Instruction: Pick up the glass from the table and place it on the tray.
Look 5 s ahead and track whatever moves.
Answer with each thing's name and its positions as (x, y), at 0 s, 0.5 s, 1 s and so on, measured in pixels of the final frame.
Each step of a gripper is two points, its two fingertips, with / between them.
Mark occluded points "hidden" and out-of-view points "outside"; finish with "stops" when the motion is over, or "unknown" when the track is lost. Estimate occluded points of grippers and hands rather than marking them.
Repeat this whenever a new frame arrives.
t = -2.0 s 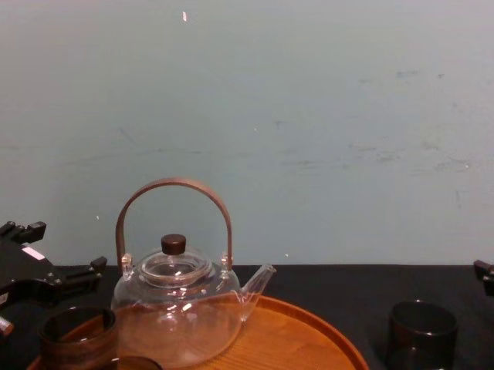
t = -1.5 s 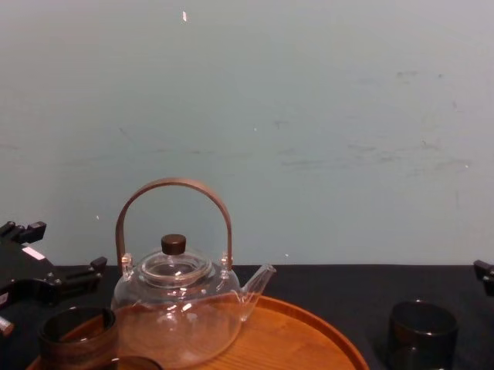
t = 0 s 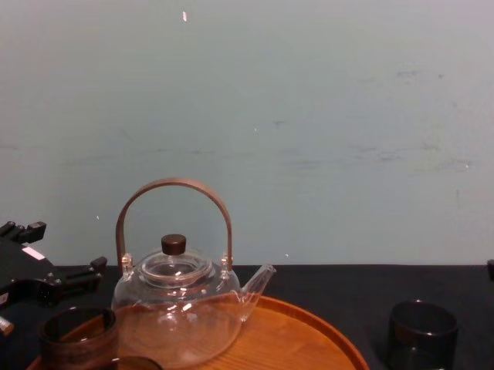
right gripper: (491, 268)/(492, 243) outside outside outside outside outside (459, 368)/(485, 363) (443, 368)/(471, 367) (433, 368)/(461, 368) (431, 368)/(459, 368) (429, 368)/(458, 360)

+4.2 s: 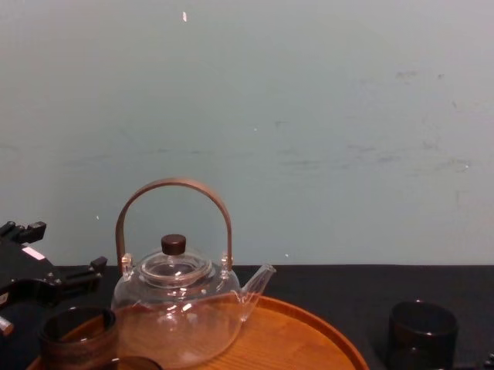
smoky glass cup: hidden hidden hidden (442, 358) (388, 320) (305, 315) (274, 341) (277, 359) (275, 366) stops
right gripper: (431, 368)/(459, 368) (431, 368)/(458, 368) (429, 368)/(458, 354) (423, 368)/(453, 331) (378, 327)/(404, 272) (296, 320)/(324, 265) (260, 357)/(291, 298) (260, 368)/(292, 337) (257, 368)/(288, 359) (259, 368)/(289, 364) (259, 368)/(291, 364)

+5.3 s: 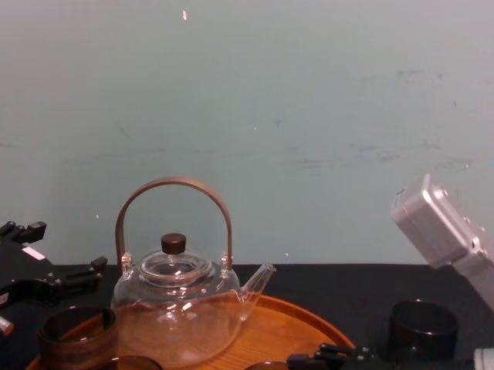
right gripper: (259, 368)/(293, 364) (286, 368)/(320, 358) (347, 368)/(382, 355) (421, 368)/(457, 331) (437, 368)/(475, 341) (435, 364)/(475, 335) (432, 355)/(475, 322) (413, 353)/(457, 321) (402, 347)/(445, 316) (394, 345)/(436, 314) (394, 345)/(435, 315)

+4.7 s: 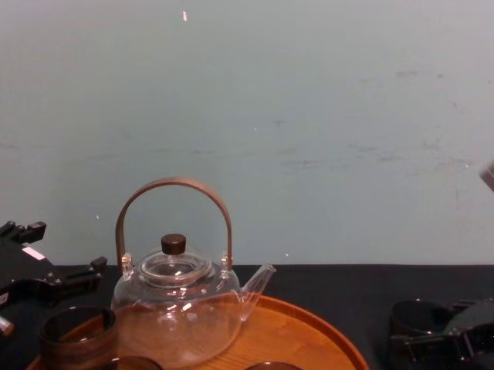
smoky glass cup: (422, 340) (422, 339) (422, 323) (393, 292) (341, 275) (307, 296) (299, 319) (301, 331) (304, 339) stops
right gripper: (394, 345)/(435, 314) (395, 345)/(435, 315) (398, 327)/(436, 298) (370, 296)/(406, 264) (318, 280)/(354, 246) (288, 303)/(321, 267) (279, 328)/(313, 290) (280, 342)/(313, 303) (281, 351)/(316, 311) (284, 354)/(319, 313) (292, 350)/(326, 309)

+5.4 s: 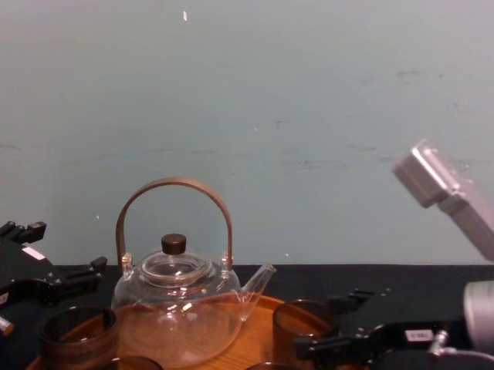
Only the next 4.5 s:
right gripper: (298, 348)/(331, 305) (350, 347)/(384, 301) (404, 310)/(441, 271) (432, 272)/(481, 242) (436, 278)/(490, 251) (434, 293)/(488, 267) stops

